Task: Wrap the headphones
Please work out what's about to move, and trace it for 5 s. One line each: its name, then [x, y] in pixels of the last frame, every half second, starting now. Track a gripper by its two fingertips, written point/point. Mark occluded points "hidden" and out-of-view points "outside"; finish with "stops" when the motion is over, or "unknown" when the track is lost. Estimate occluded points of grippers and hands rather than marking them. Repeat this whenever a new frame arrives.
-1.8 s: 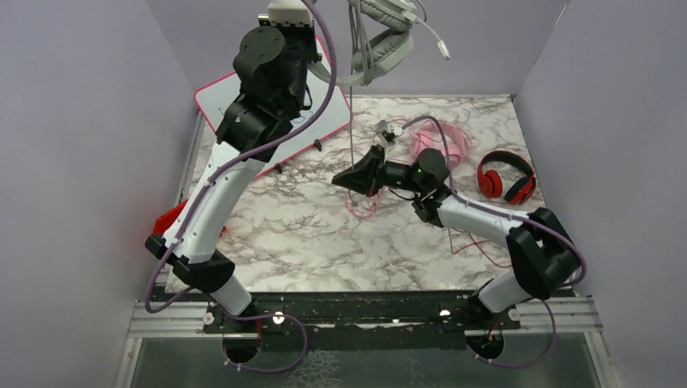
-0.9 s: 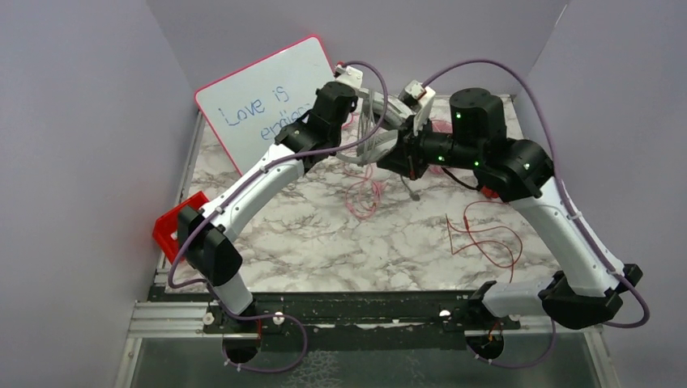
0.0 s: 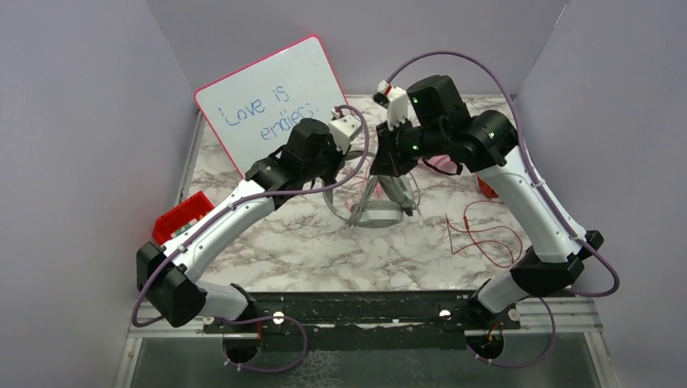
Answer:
grey headphones: [371, 193] [370, 197] [369, 202] [367, 216] [365, 228] [363, 232] [362, 235] [360, 236] [360, 237] [358, 232] [356, 222]
robot's left gripper: [345, 164]/[345, 164] [327, 170]/[328, 171] [334, 174]/[334, 175] [340, 186]/[340, 187] [347, 202]/[348, 203] [342, 200]/[342, 200] [343, 201]/[344, 202] [342, 201]/[343, 202] [343, 202]/[344, 203] [341, 200]/[342, 201] [327, 182]/[328, 183]
robot's right gripper: [374, 169]/[374, 169] [386, 210]/[387, 210] [411, 187]/[412, 187] [387, 179]/[387, 178] [387, 165]/[394, 158] [395, 165]/[418, 152] [380, 195]/[387, 177] [383, 203]/[383, 179] [366, 201]/[364, 187] [363, 191]/[363, 190] [368, 187]/[368, 187]

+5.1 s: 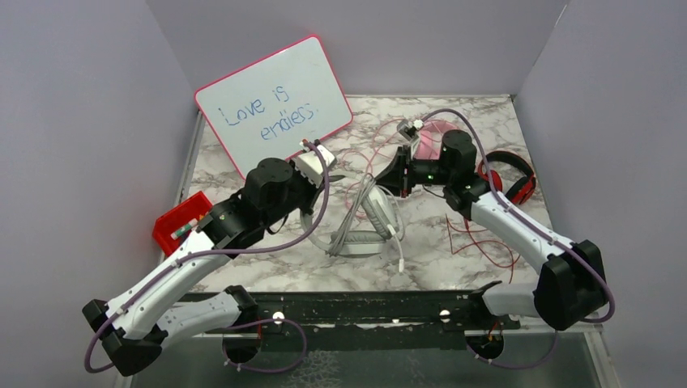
robot's left gripper: [327, 183]/[328, 183] [340, 167]/[341, 168] [345, 165]/[346, 166] [346, 168]/[347, 169] [353, 173]/[353, 174] [352, 172]/[353, 173] [350, 169]/[351, 170] [349, 163]/[349, 164] [351, 163]/[351, 164] [345, 167]/[345, 168] [329, 169]/[330, 169]
robot's right gripper: [367, 186]/[367, 186] [359, 170]/[359, 170] [355, 162]/[355, 162] [353, 159]/[353, 159] [360, 166]/[360, 166] [365, 160]/[365, 160] [365, 164]/[365, 165] [366, 170]/[366, 171] [368, 175]/[369, 174] [385, 177]/[387, 166] [395, 143]/[413, 139]

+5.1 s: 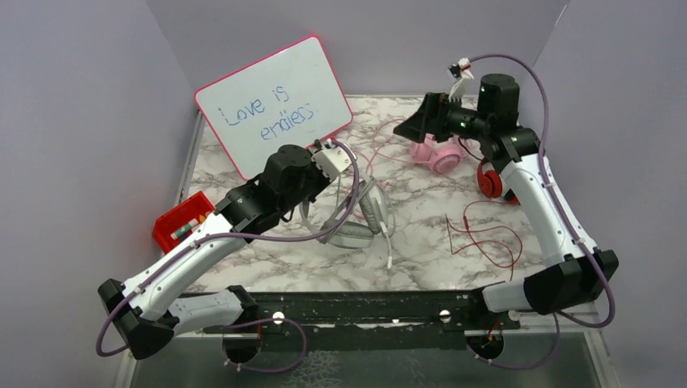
grey headphones: [349, 212] [350, 212] [349, 210] [343, 207] [322, 205] [293, 206] [274, 212] [269, 216] stops
robot's left gripper: [327, 170]/[328, 171] [325, 172]/[325, 173] [322, 176]/[323, 176] [317, 173]/[318, 173] [300, 182]/[301, 182] [257, 216]/[258, 216] [245, 226]/[246, 225] [244, 232]/[245, 232] [236, 240]/[254, 220] [228, 239]/[245, 213] [241, 137]/[273, 136]
robot's right gripper: [394, 130]/[414, 127] [331, 145]/[350, 142] [344, 165]/[361, 161] [357, 165]/[377, 162] [378, 121]/[405, 118] [379, 149]/[404, 147] [376, 157]/[398, 153] [376, 158]/[397, 155] [376, 159]/[397, 155] [384, 162]/[409, 164] [433, 138]/[458, 154]

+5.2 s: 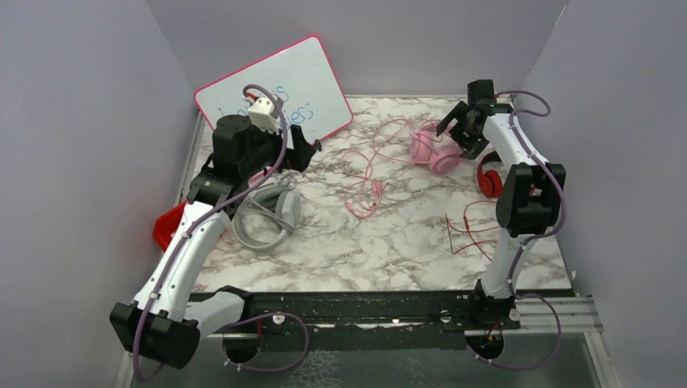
pink headphones: [440, 146] [438, 146] [426, 140] [408, 129] [393, 128] [376, 152] [374, 153] [371, 154] [360, 152] [351, 137] [351, 102]
robot's left gripper: [287, 140]/[315, 147] [302, 145]/[328, 159] [310, 124]/[337, 136] [335, 100]/[358, 107] [343, 126]/[362, 132] [339, 113]/[361, 120] [343, 146]/[363, 149] [348, 152]/[365, 154] [344, 151]/[350, 151] [331, 134]/[335, 134] [324, 117]/[328, 115]
robot's right gripper: [440, 135]/[461, 156] [439, 154]/[451, 173] [452, 157]/[460, 163] [417, 114]/[426, 108] [397, 106]/[405, 96] [383, 127]/[389, 116] [379, 129]/[384, 117] [377, 130]/[381, 119] [375, 129]/[382, 115] [395, 106]/[420, 89] [436, 88]/[456, 83]

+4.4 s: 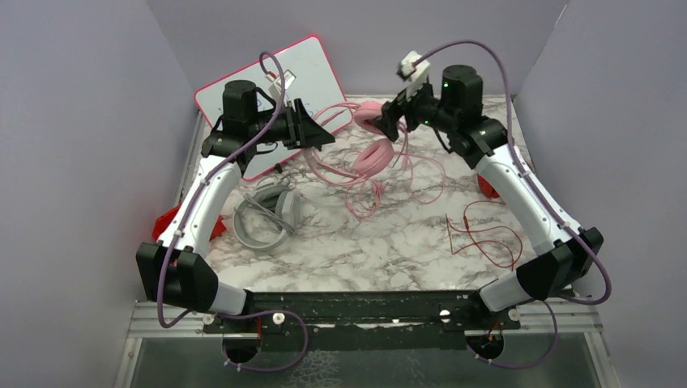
pink headphones: [351, 144] [351, 108] [350, 73] [350, 39] [349, 14] [345, 2] [340, 3] [328, 2] [333, 6] [349, 40] [365, 96]
robot's left gripper: [329, 139]/[334, 138] [323, 118]/[327, 116] [325, 92]/[327, 90] [317, 22]/[317, 21] outside outside outside outside outside outside [347, 70]/[343, 64]
robot's right gripper: [376, 119]/[400, 95] [440, 83]/[460, 79] [417, 141]/[435, 143] [402, 140]/[423, 130] [388, 151]/[394, 149] [387, 148]/[400, 137] [374, 143]/[381, 133] [368, 147]/[372, 140] [375, 124]/[375, 124] [384, 95]/[385, 95] [449, 87]/[449, 87]

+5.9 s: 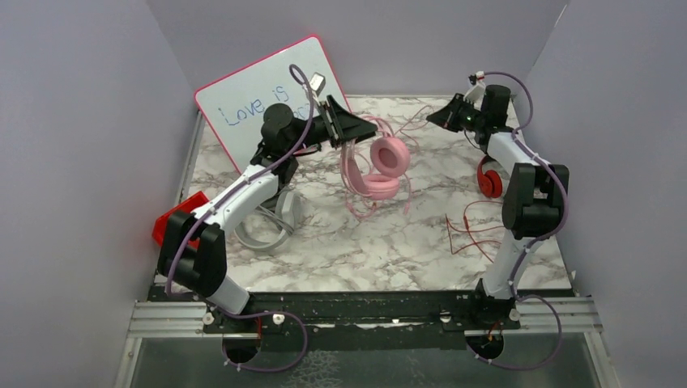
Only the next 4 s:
pink headphones: [375, 162] [367, 189] [365, 186] [364, 181] [364, 180] [346, 169] [346, 117] [345, 83] [341, 60]
robot's left gripper: [376, 130]/[377, 126] [370, 172]/[375, 169] [347, 186]/[361, 186] [340, 161]/[362, 163] [347, 166]/[357, 166] [327, 157]/[332, 155] [327, 111]/[326, 109] [326, 78]/[318, 76] [315, 46]/[305, 45]
robot's right gripper: [427, 119]/[427, 119] [427, 135]/[427, 135] [428, 130]/[428, 130] [425, 130]/[426, 130] [423, 130]/[423, 130] [426, 123]/[426, 123] [441, 40]/[442, 40] [377, 93]/[377, 93] [355, 158]/[355, 158]

